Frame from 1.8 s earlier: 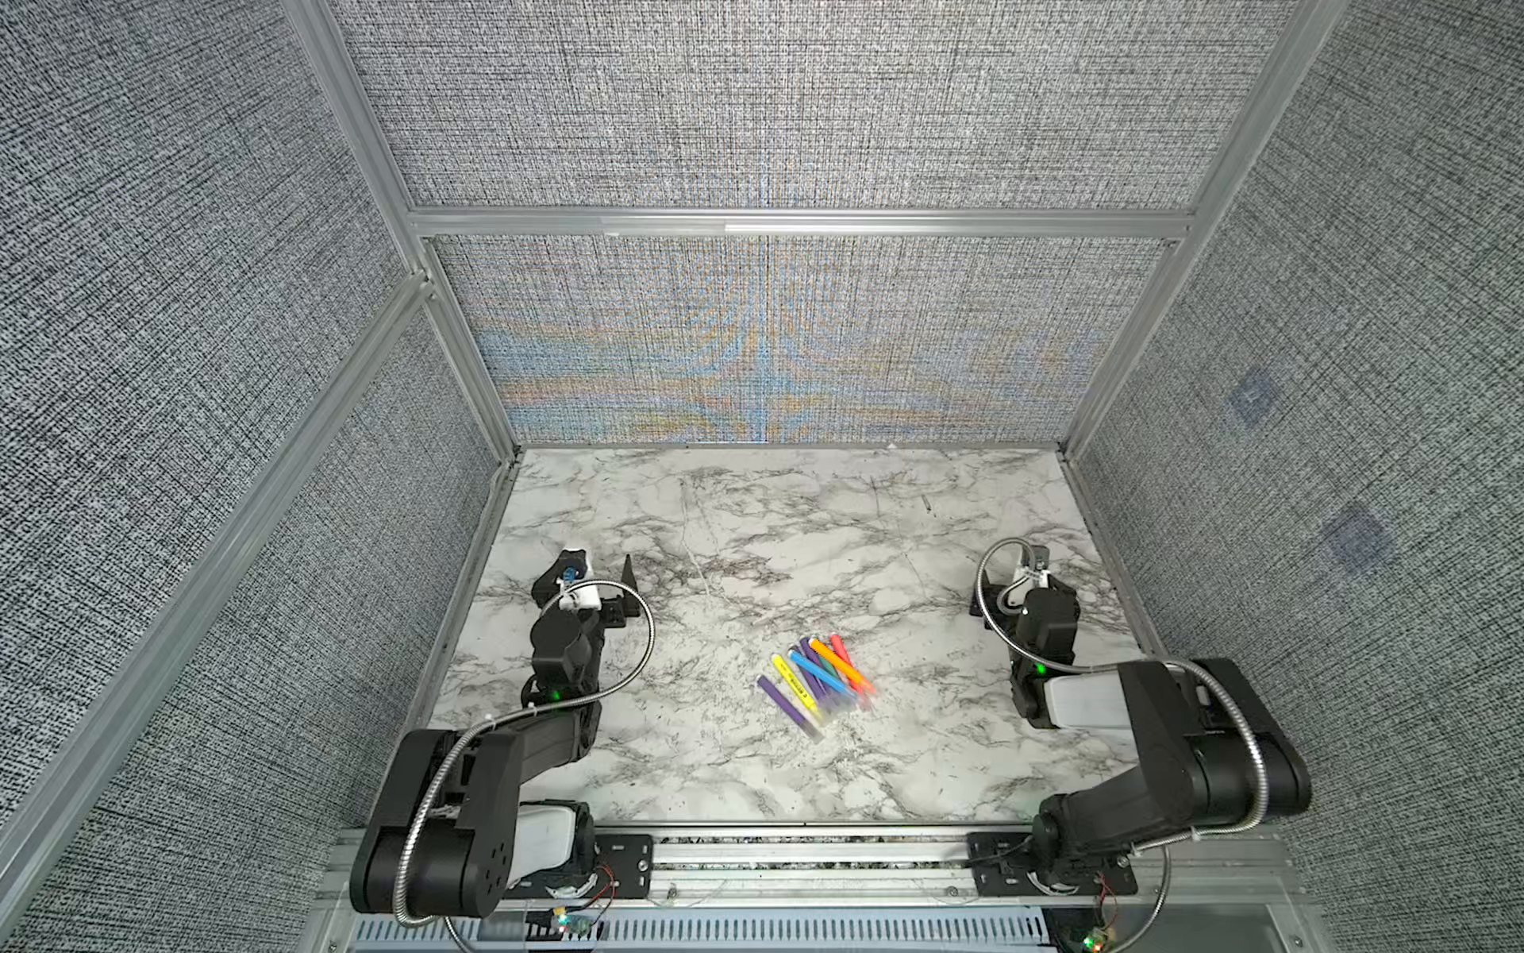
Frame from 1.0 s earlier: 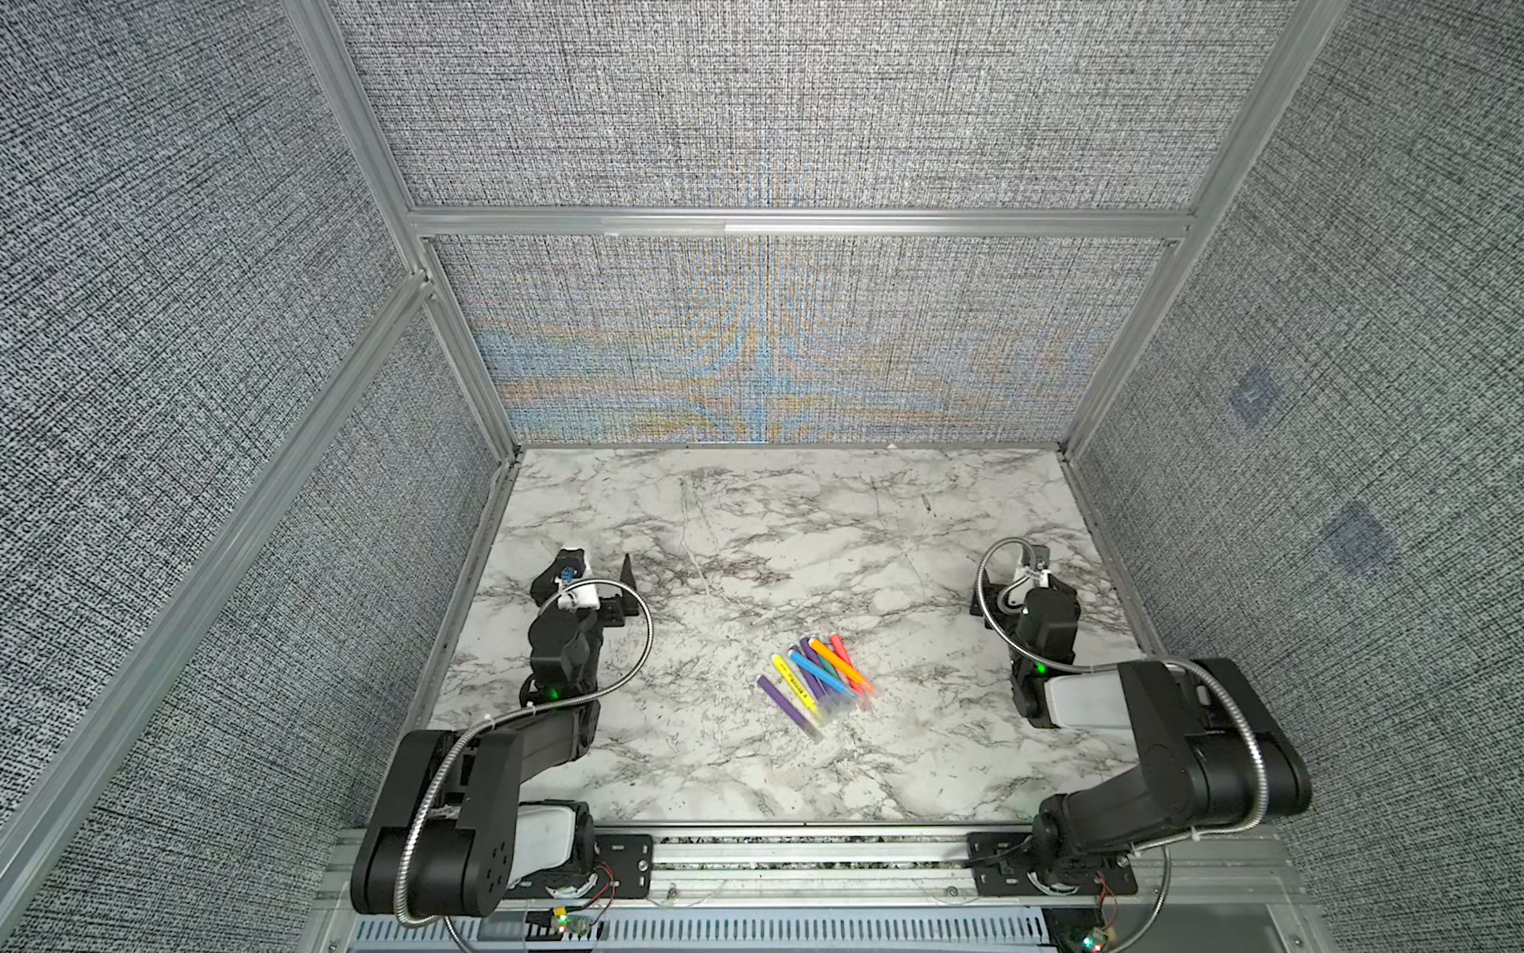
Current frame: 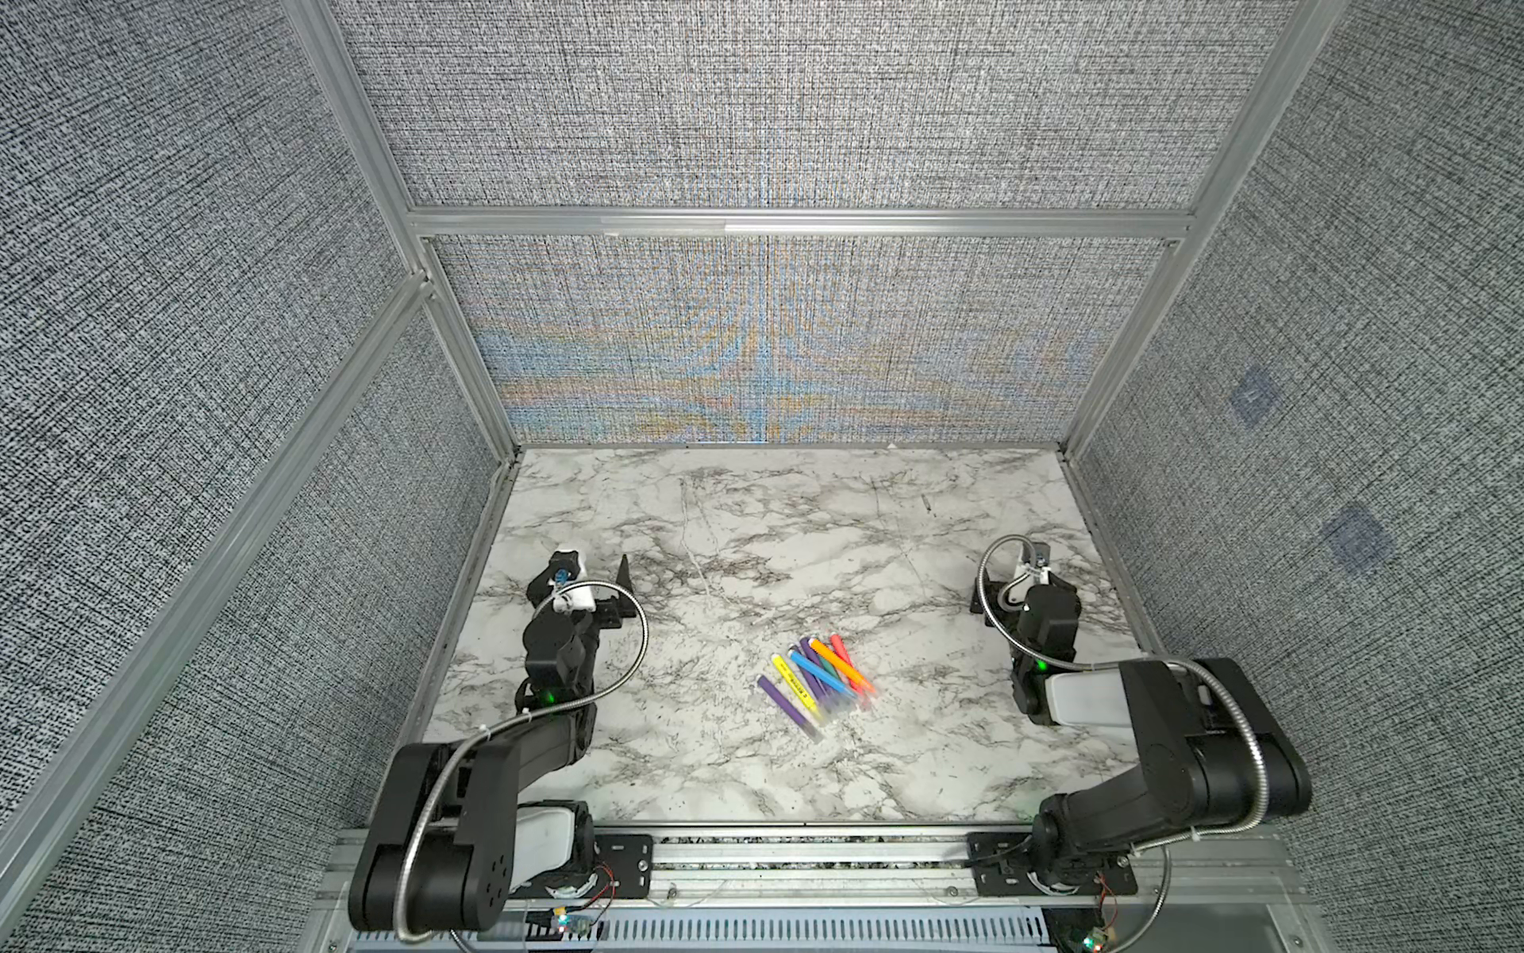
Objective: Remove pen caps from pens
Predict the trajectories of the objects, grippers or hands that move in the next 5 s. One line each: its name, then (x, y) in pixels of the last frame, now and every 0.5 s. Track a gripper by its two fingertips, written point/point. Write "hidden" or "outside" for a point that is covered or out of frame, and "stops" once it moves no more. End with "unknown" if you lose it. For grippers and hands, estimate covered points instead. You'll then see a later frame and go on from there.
orange highlighter pen: (841, 665) (841, 665) (841, 665) (841, 665) (841, 665) (848, 659) (868, 624) (865, 576) (860, 564) (871, 584) (876, 598)
clear cap of orange pen: (867, 689) (867, 689) (867, 689) (867, 689) (867, 689) (876, 687) (886, 657) (875, 616) (871, 608) (883, 628) (889, 640)
left gripper: (562, 555)/(624, 555) (502, 560)/(583, 550) (541, 561)/(613, 558) (567, 562)/(633, 563) (560, 567)/(628, 569) (551, 573)/(622, 574) (600, 570)/(659, 589) (687, 580)/(734, 623) (776, 573)/(808, 618) (832, 563)/(850, 590) (862, 572)/(874, 586)
right gripper: (981, 560)/(1043, 553) (905, 486)/(964, 474) (851, 581)/(894, 559) (818, 647)/(848, 622) (820, 659)/(838, 646) (832, 653)/(845, 645) (852, 607)/(862, 598) (851, 550)/(860, 541) (844, 536)/(854, 527) (852, 553)/(860, 544) (857, 565)/(864, 555)

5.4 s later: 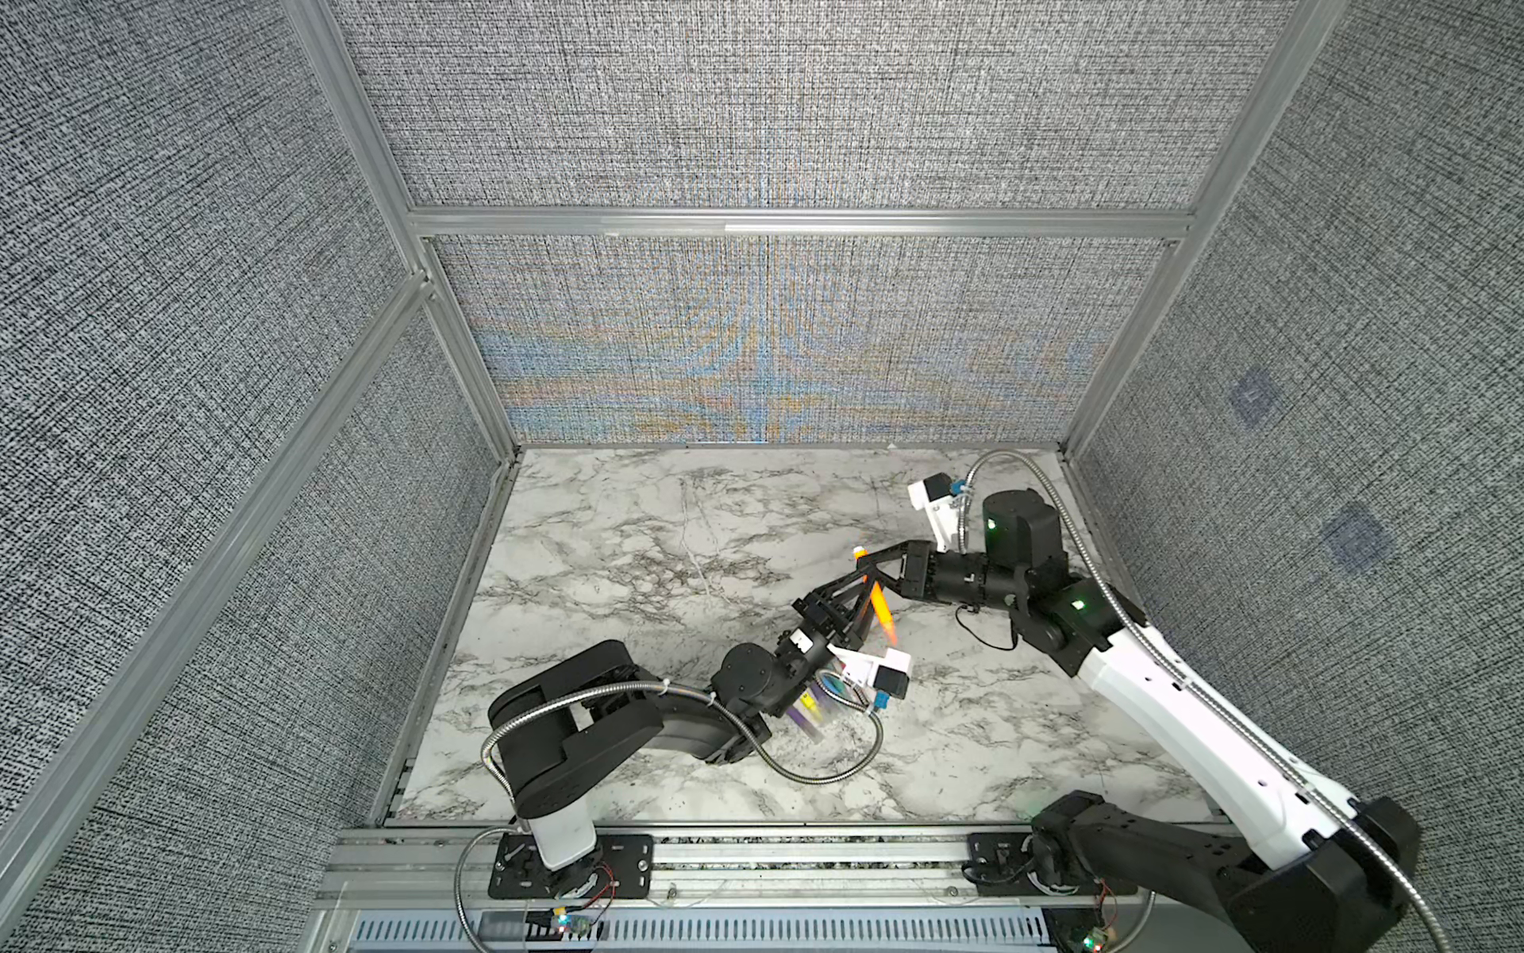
orange highlighter pen: (874, 596) (879, 591) (881, 581) (864, 582) (847, 583) (832, 592) (824, 636) (818, 658) (814, 646) (814, 637) (822, 631)
clear cap of orange pen: (891, 639) (892, 636) (900, 627) (881, 626) (863, 625) (844, 625) (824, 627) (810, 625) (807, 616) (808, 608) (824, 600)
left gripper: (864, 572)/(874, 584) (870, 572)/(880, 581) (879, 574)/(886, 581) (861, 573)/(868, 581) (843, 572)/(850, 581) (828, 582)/(834, 592) (825, 632)/(828, 643) (822, 658)/(822, 669) (819, 646)/(819, 655) (816, 634)/(818, 647) (810, 624)/(812, 653)
right gripper: (857, 565)/(864, 555) (861, 559)/(868, 551) (864, 553)/(872, 546) (881, 553)/(901, 543) (898, 553)/(931, 540) (905, 565)/(945, 544) (871, 624)/(898, 573) (837, 650)/(856, 587) (805, 626)/(823, 579) (792, 612)/(805, 581) (810, 598)/(819, 581)

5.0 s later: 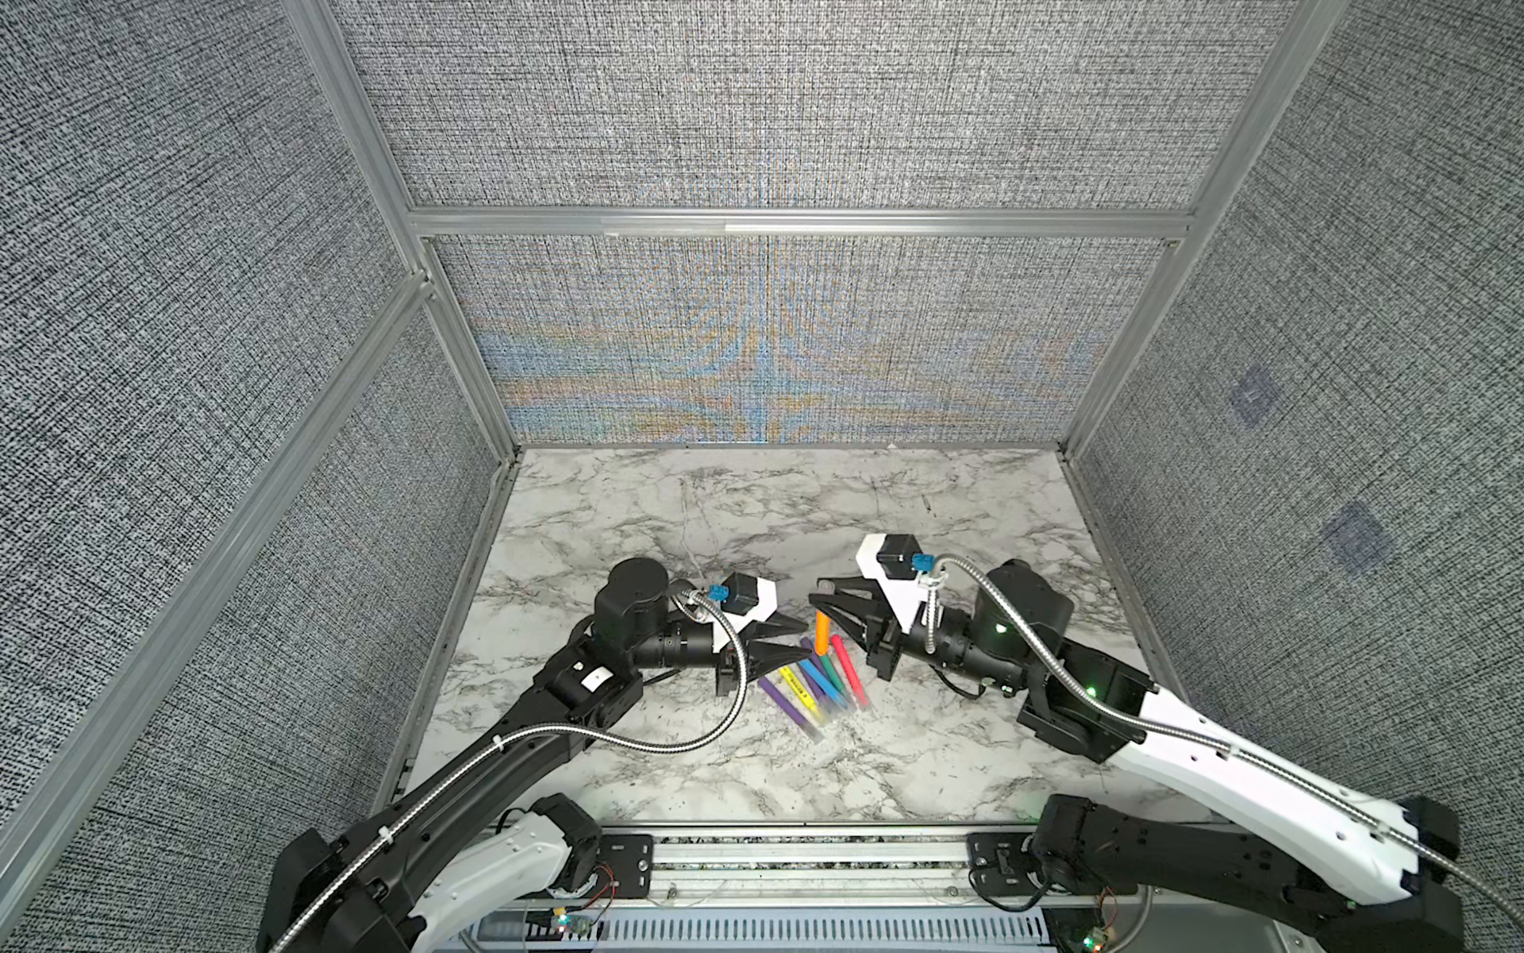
orange highlighter pen: (822, 631) (815, 627) (809, 623) (804, 613) (770, 585) (700, 561) (653, 572) (654, 594) stops
clear cap of orange pen: (824, 600) (823, 595) (822, 590) (852, 550) (922, 467) hidden hidden (945, 534) stops
left gripper: (810, 624)/(812, 653) (814, 621)/(817, 644) (818, 618)/(823, 635) (812, 610)/(817, 625) (773, 585)/(780, 597) (697, 562)/(708, 568) (649, 570)/(663, 573) (643, 582)/(666, 586) (643, 569)/(671, 574) stops
right gripper: (810, 598)/(819, 581) (807, 596)/(818, 579) (805, 594)/(817, 577) (836, 556)/(851, 541) (913, 471)/(926, 461) (946, 474)/(957, 466) (938, 530)/(953, 523) (937, 539)/(959, 531) (878, 582)/(906, 567) (837, 641)/(863, 626) (837, 664)/(853, 656)

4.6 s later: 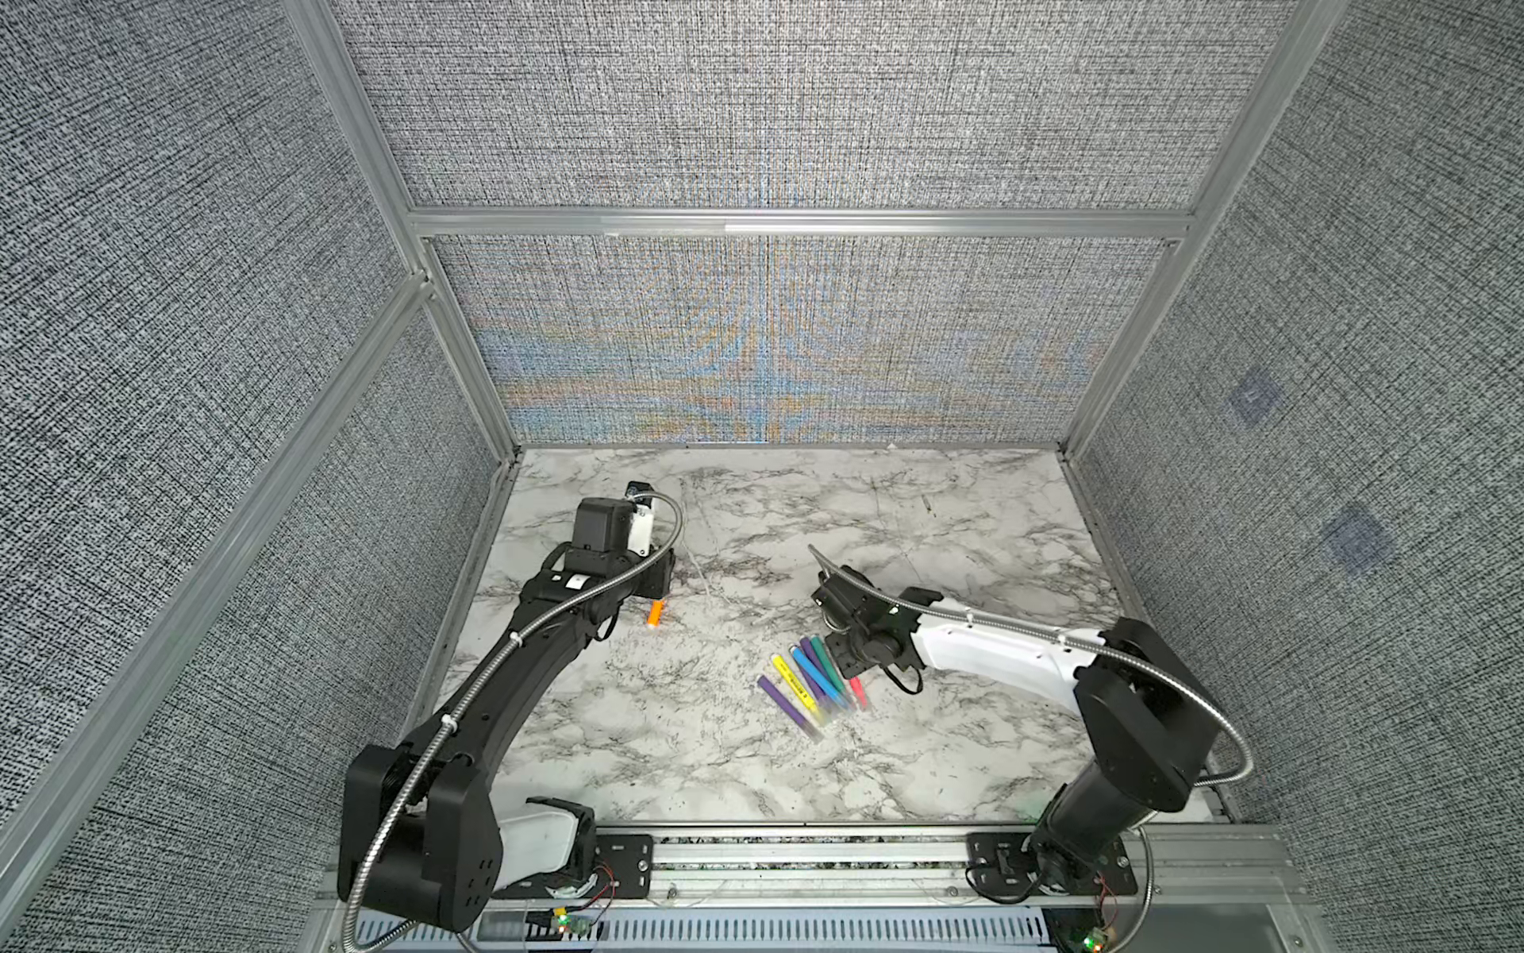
pink highlighter pen: (850, 669) (850, 669) (867, 617) (835, 578) (812, 578) (823, 590) (811, 705) (805, 808) (805, 827) (805, 827) hidden
clear cap of pink pen: (864, 700) (864, 700) (881, 649) (854, 615) (835, 615) (851, 624) (803, 740) (829, 800) (838, 808) hidden hidden
left gripper: (643, 558)/(671, 562) (643, 558)/(671, 562) (665, 563)/(695, 579) (721, 566)/(748, 593) (765, 550)/(783, 569) (781, 540)/(792, 549) (785, 541)/(795, 550) (717, 508)/(744, 520) (605, 483)/(678, 499) (579, 540)/(659, 551) (580, 561)/(657, 569)
right gripper: (831, 653)/(857, 639) (838, 667)/(853, 660) (857, 614)/(870, 607) (826, 575)/(836, 568) (800, 574)/(810, 567) (811, 587)/(820, 578) (814, 575)/(822, 566) (858, 639)/(867, 627) (852, 716)/(871, 702) (806, 800)/(829, 782) (797, 827)/(810, 810)

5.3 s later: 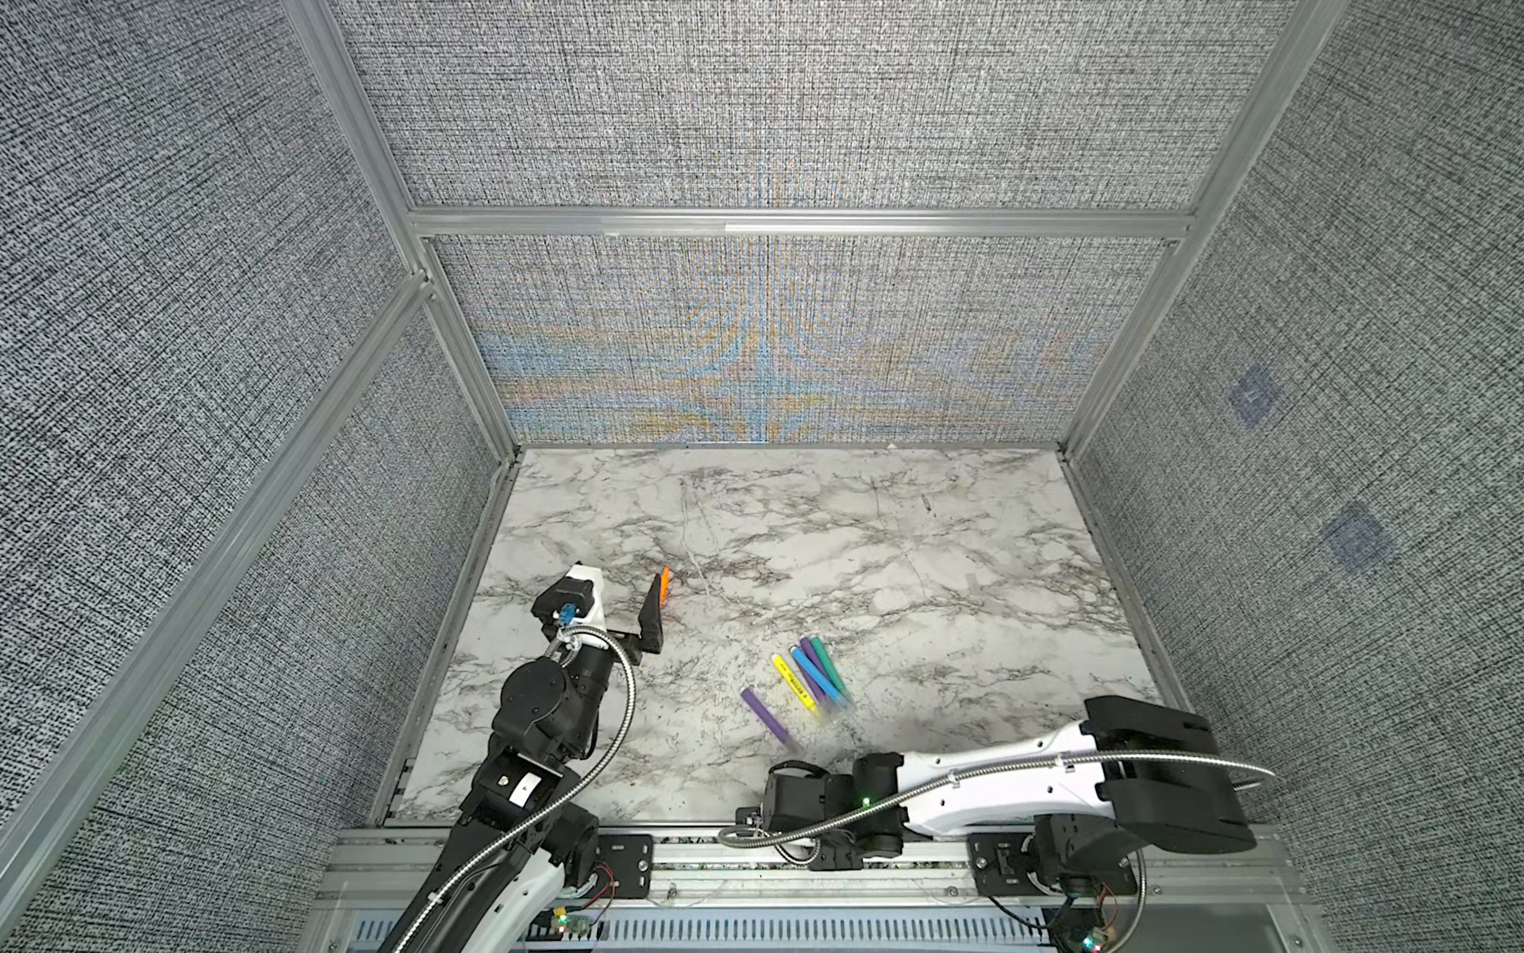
pink highlighter pen: hidden hidden (843, 546) (829, 561) (818, 576) (799, 566) (780, 566) (786, 589) stops
clear cap of pink pen: hidden hidden (857, 591) (847, 604) (844, 615) (829, 603) (794, 575) (781, 562) (781, 561) (776, 556) (799, 549)
left gripper: (581, 565)/(657, 572) (643, 563)/(703, 583) (706, 561)/(748, 594) (768, 548)/(791, 577) (802, 542)/(814, 557) (792, 532)/(804, 542) (787, 550)/(795, 565) (813, 605)/(811, 623) (809, 609)/(808, 623) (804, 599)/(805, 611) (800, 582)/(804, 595)
right gripper: (798, 834)/(803, 820) (815, 720)/(821, 707) (831, 606)/(840, 595) (824, 574)/(833, 565) (814, 585)/(824, 577) (840, 572)/(862, 546) (868, 579)/(903, 516) (834, 606)/(860, 535) (784, 580)/(801, 538) (765, 565)/(778, 544) (787, 556)/(804, 538)

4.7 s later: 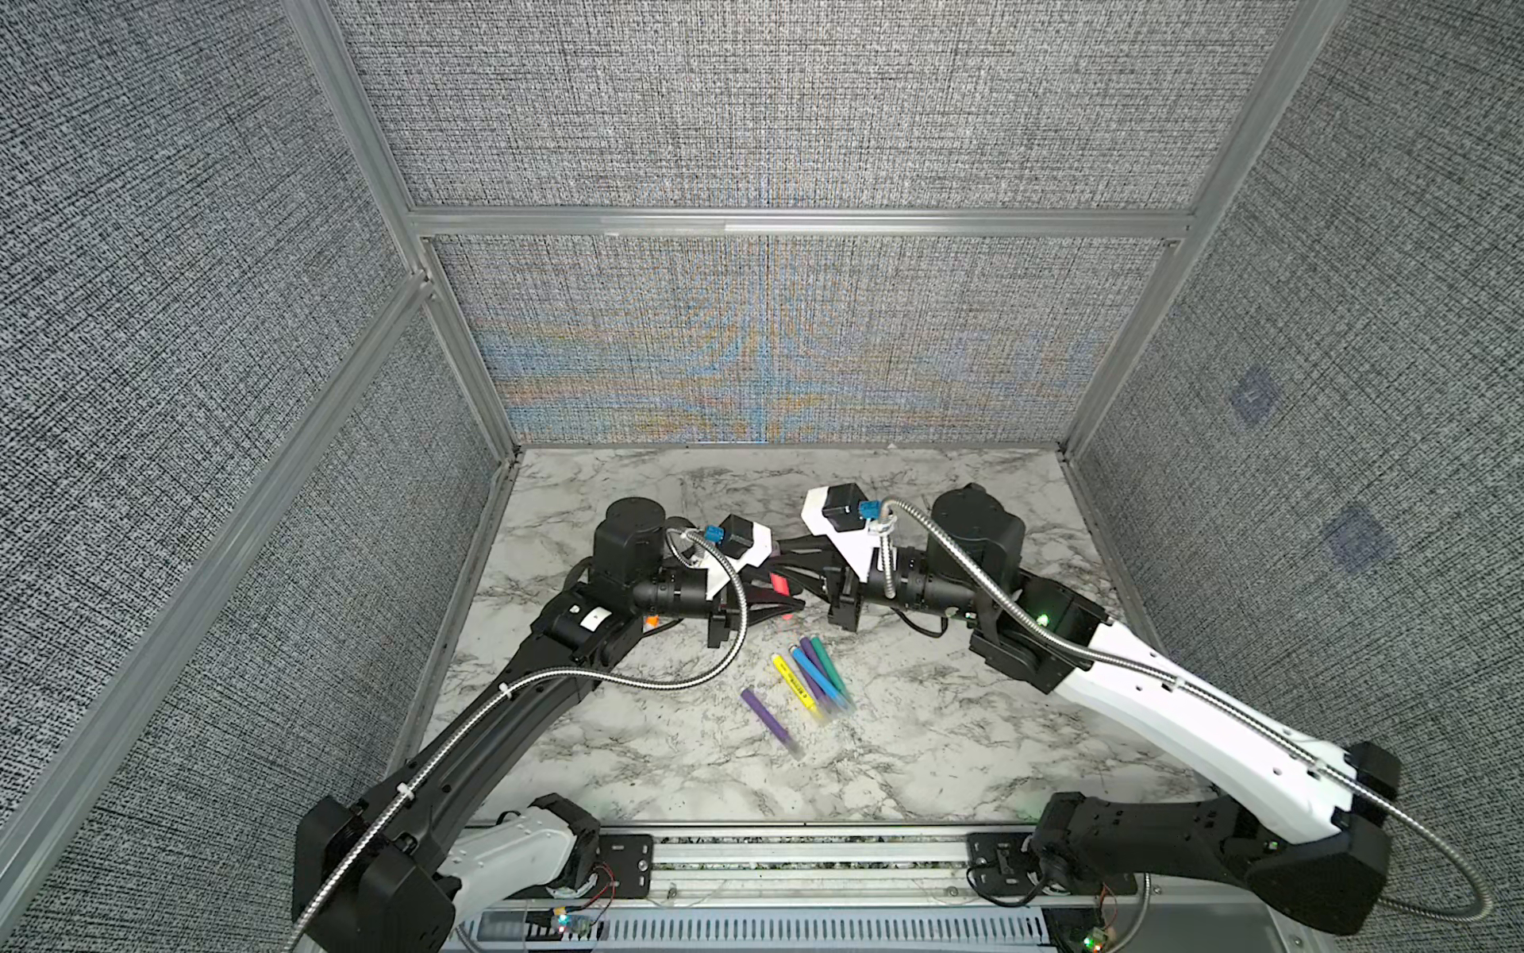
pink highlighter pen: (779, 584) (788, 576) (753, 540) (680, 541) (649, 575) (646, 594) stops
clear cap of pink pen: (776, 553) (810, 547) (871, 470) hidden hidden (924, 541) (924, 541) hidden (924, 541) stops
left gripper: (803, 596)/(805, 608) (799, 575)/(803, 589) (751, 538)/(758, 550) (674, 541)/(686, 546) (642, 573)/(659, 575) (634, 583)/(656, 586) (621, 558)/(657, 563) stops
right gripper: (764, 560)/(776, 543) (798, 554)/(818, 536) (861, 475)/(877, 464) (913, 478)/(925, 472) (919, 535)/(932, 527) (918, 551)/(936, 540) (916, 550)/(944, 536) (878, 578)/(906, 562) (823, 636)/(850, 617) (806, 669)/(829, 653) (808, 670)/(825, 660)

